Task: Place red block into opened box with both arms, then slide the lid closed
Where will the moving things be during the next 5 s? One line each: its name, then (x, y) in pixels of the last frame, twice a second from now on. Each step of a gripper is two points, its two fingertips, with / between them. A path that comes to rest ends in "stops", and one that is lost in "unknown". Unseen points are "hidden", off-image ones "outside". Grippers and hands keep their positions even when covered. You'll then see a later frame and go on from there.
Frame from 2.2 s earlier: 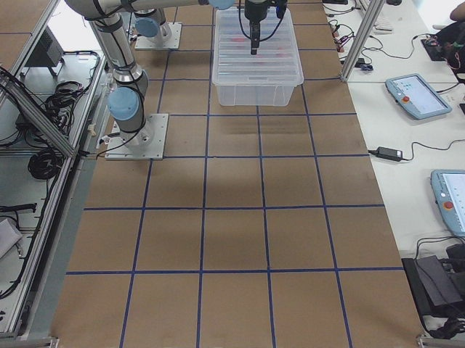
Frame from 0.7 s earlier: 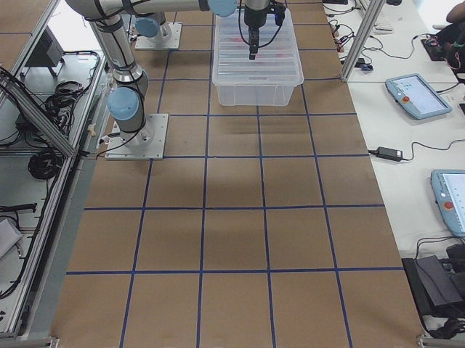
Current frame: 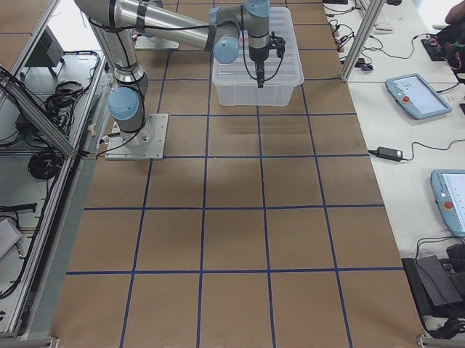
clear plastic lid: (257, 45) (257, 45) (258, 47) (258, 50) (259, 56) (260, 62) (260, 67) (259, 69) stops
robot's left gripper: outside outside outside outside outside outside/(251, 2) (249, 2)/(255, 9) (249, 2)/(257, 9) (242, 9)/(254, 15) (242, 18)/(254, 21) (242, 22)/(255, 25)
robot's right gripper: (259, 72)/(261, 87) (264, 78)/(265, 92) (263, 84)/(264, 97) (264, 91)/(265, 103) (266, 101)/(267, 114) (267, 108)/(267, 122) (267, 110)/(267, 123) (265, 110)/(265, 124) (263, 114)/(265, 127) (265, 112)/(267, 126) (270, 77)/(273, 92)

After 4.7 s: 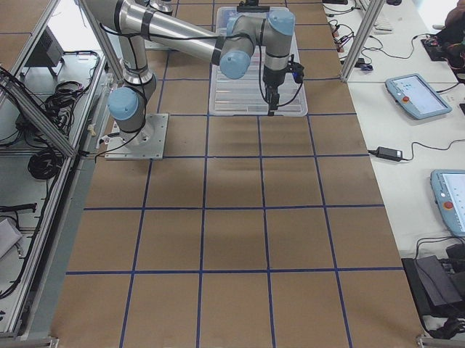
robot's left gripper: (242, 19)/(255, 23) (244, 26)/(252, 28) (249, 21)/(254, 22) (256, 2)/(261, 4) outside (260, 0)/(263, 4) (259, 16)/(261, 19) (257, 24)/(258, 28) (253, 31)/(255, 35) (252, 36)/(253, 39) (252, 38)/(254, 42)
robot's right gripper: (268, 101)/(271, 115) (268, 56)/(269, 71) (261, 38)/(260, 53) (260, 38)/(259, 53) (260, 38)/(258, 53) (259, 39)/(258, 53) (260, 39)/(258, 54) (260, 39)/(259, 54) (260, 40)/(259, 54) (261, 41)/(259, 56) (263, 47)/(261, 62)

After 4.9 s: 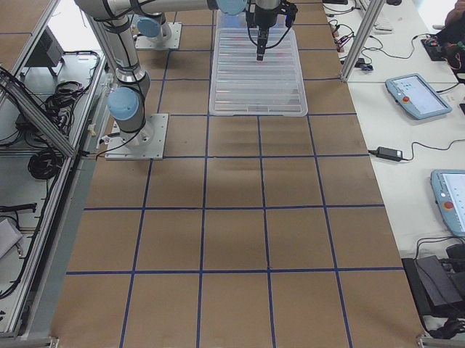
clear plastic lid: (258, 70) (258, 70) (258, 70) (258, 70) (258, 70) (258, 68) (258, 64) (258, 56) (257, 48) stops
robot's left gripper: (251, 38)/(253, 42) (255, 31)/(258, 39) (256, 19)/(260, 27) outside/(257, 3) outside outside outside stops
robot's right gripper: (263, 45)/(260, 60) (266, 60)/(265, 77) (266, 85)/(265, 105) (259, 111)/(261, 130) (257, 120)/(259, 139) (254, 121)/(256, 139) (255, 114)/(257, 132) (256, 100)/(260, 117) (257, 88)/(261, 104) (262, 78)/(267, 94) (259, 44)/(264, 59)

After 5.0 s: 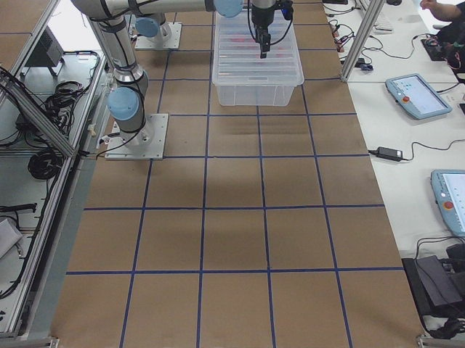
robot's right gripper: (259, 43)/(263, 58) (254, 35)/(259, 49) stops

